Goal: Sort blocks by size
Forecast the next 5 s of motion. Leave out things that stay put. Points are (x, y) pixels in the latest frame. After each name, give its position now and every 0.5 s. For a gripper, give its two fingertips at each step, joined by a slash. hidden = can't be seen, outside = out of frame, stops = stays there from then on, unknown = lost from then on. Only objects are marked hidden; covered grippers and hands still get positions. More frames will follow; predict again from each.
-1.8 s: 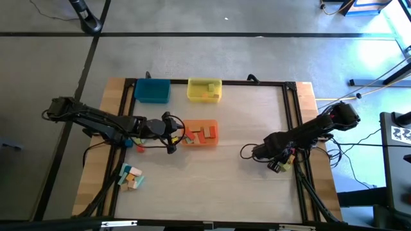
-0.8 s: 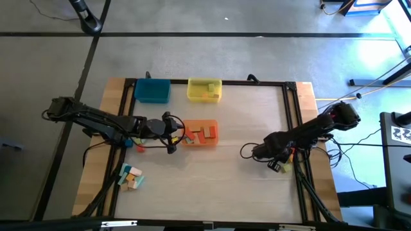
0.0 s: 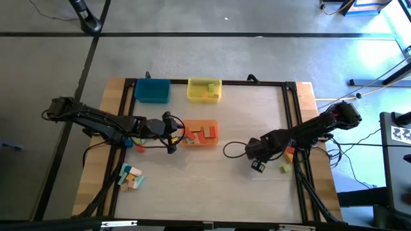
robot's right gripper: (260, 158)/(260, 157) (252, 155)/(253, 154) (252, 162)/(253, 149) (253, 162)/(252, 149) (252, 158)/(252, 153) (235, 151)/(234, 146) (217, 109)/(218, 103) (213, 89)/(214, 85) (211, 93)/(214, 85) (236, 119)/(237, 110) (266, 144)/(270, 137)

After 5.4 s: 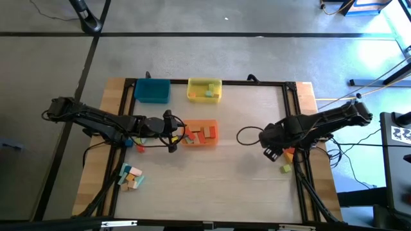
red triangular block: (289, 150) hidden hidden hidden hidden hidden hidden (281, 141) (280, 142) hidden hidden
robot's right gripper: (276, 152)/(281, 146) (289, 161)/(292, 159) (288, 158)/(288, 158) (290, 157)/(290, 156) (289, 157)/(289, 157) (266, 155)/(266, 154) (278, 149)/(279, 147) (275, 148)/(282, 139) (278, 149)/(284, 142) (281, 143)/(283, 139) (267, 140)/(268, 138)

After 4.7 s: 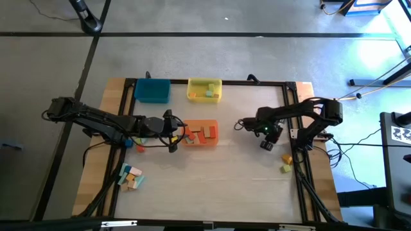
red triangular block: hidden hidden hidden (240, 134) (236, 132) hidden (236, 133) (236, 133) (236, 133) (234, 129) (217, 130)
robot's right gripper: (276, 142)/(278, 139) (265, 139)/(266, 137) (256, 137)/(256, 136) (242, 135)/(242, 134) (240, 138)/(243, 130) (234, 137)/(242, 128) (231, 134)/(241, 128) (232, 134)/(242, 130) (235, 134)/(239, 132) (231, 131)/(235, 127) (217, 135)/(219, 130)

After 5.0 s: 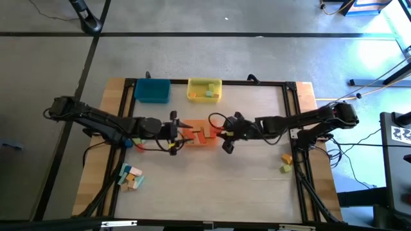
red triangular block: (217, 130) (210, 135) (205, 139) (203, 141) (204, 141) (204, 139) (198, 123) hidden hidden hidden hidden
robot's left gripper: (193, 129)/(193, 139) (199, 134)/(199, 144) (209, 136)/(209, 145) (210, 137)/(209, 143) (209, 138)/(209, 143) (209, 136)/(209, 141) (201, 119)/(203, 123) (176, 89)/(179, 93) (161, 89)/(165, 91) (158, 89)/(165, 93) (161, 106)/(168, 112)
robot's right gripper: (217, 135)/(219, 130) (207, 140)/(208, 135) (203, 144)/(203, 139) (202, 145)/(202, 140) (203, 146)/(202, 139) (210, 144)/(210, 134) (228, 131)/(230, 120) (231, 127)/(236, 117) (231, 131)/(236, 122) stops

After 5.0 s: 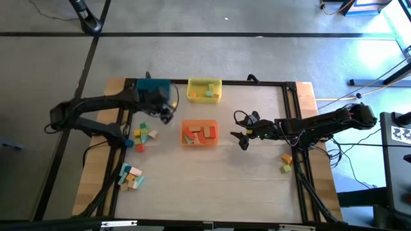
robot's left gripper: (161, 106)/(168, 112) (152, 127)/(158, 133) (152, 134)/(159, 140) (161, 141)/(166, 147) (154, 140)/(160, 145) (155, 141)/(161, 147) (157, 141)/(160, 144) (162, 129)/(165, 133) (157, 97)/(161, 101) (152, 91)/(158, 94) (163, 100)/(168, 105)

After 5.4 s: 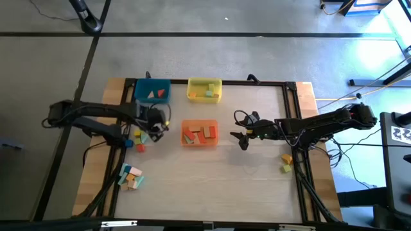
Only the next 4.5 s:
robot's left gripper: (149, 125)/(155, 131) (141, 135)/(147, 140) (149, 137)/(155, 142) (150, 138)/(153, 144) (152, 141)/(153, 143) (158, 138)/(160, 140) (163, 110)/(165, 113) (153, 87)/(156, 89) (148, 83)/(154, 86) (162, 103)/(166, 109)

